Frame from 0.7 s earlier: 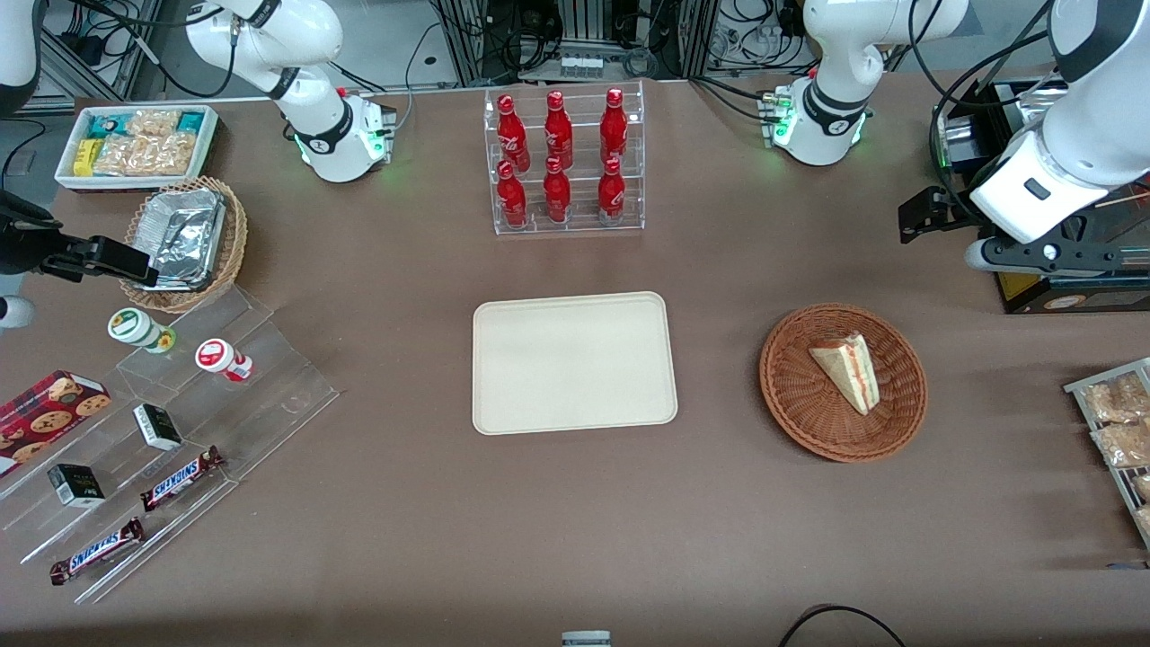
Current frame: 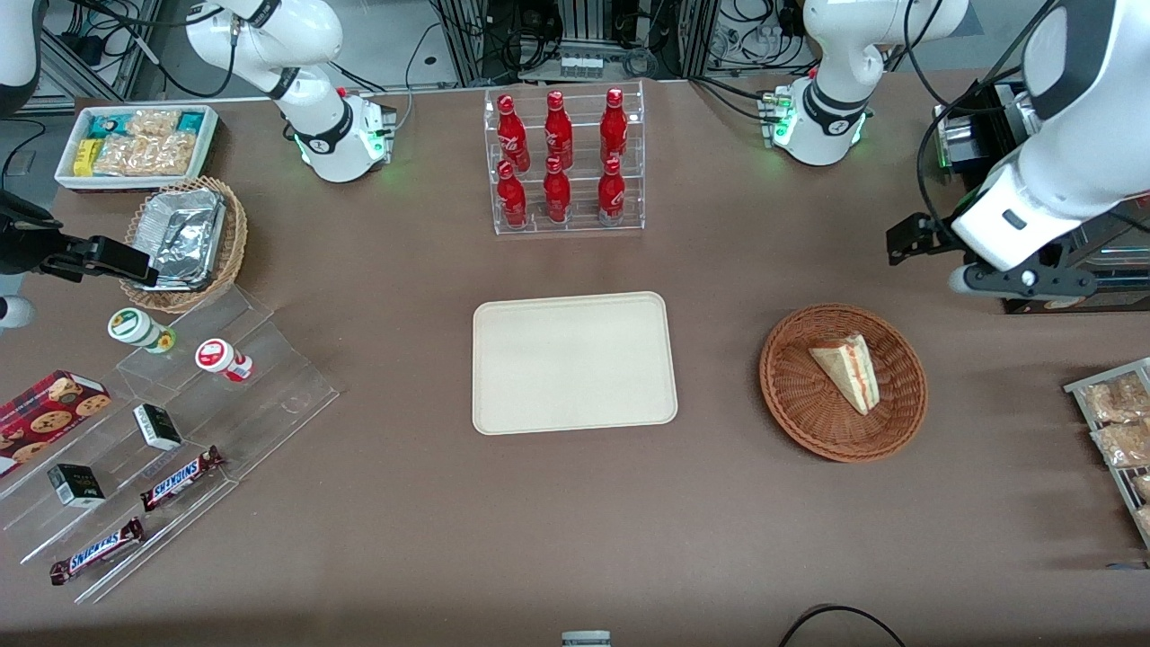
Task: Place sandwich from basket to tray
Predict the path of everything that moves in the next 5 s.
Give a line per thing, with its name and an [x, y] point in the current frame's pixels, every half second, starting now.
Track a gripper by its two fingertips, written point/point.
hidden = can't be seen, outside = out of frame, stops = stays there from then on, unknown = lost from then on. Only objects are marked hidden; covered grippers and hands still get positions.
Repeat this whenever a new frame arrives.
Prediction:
triangular sandwich: [848, 370] [848, 370] [848, 370] [848, 370] [848, 370] [848, 370] [844, 371] [806, 379] [768, 387] [723, 391] [657, 382]
gripper: [893, 260]/[961, 264] [856, 311]/[915, 314] [829, 340]/[882, 342] [832, 354]/[878, 337] [837, 361]/[877, 337] [835, 370]/[871, 344] [829, 371]/[862, 346] [843, 347]/[857, 339] [815, 352]/[823, 349] [710, 360]/[718, 359] [624, 356]/[632, 355]

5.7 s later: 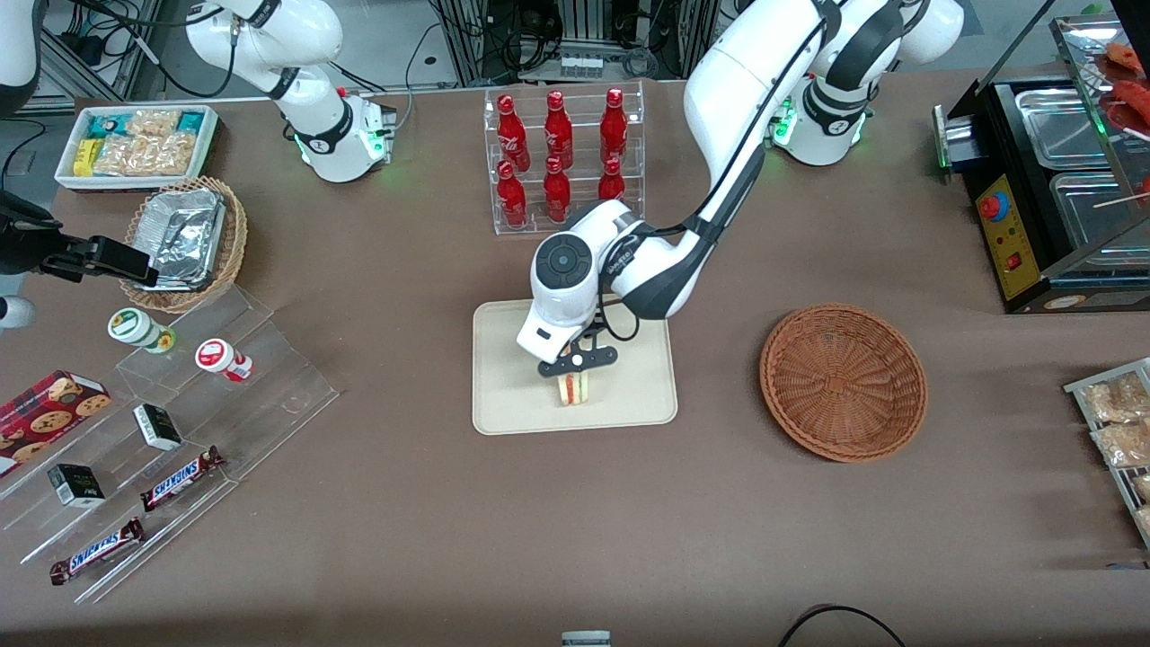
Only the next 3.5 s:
gripper: [565, 344]/[573, 343] [563, 336]/[571, 335] [561, 338]/[577, 333] [540, 341]/[586, 329] [548, 335]/[599, 322] [625, 354]/[682, 344] [735, 336]/[796, 336] [859, 285]/[924, 294]

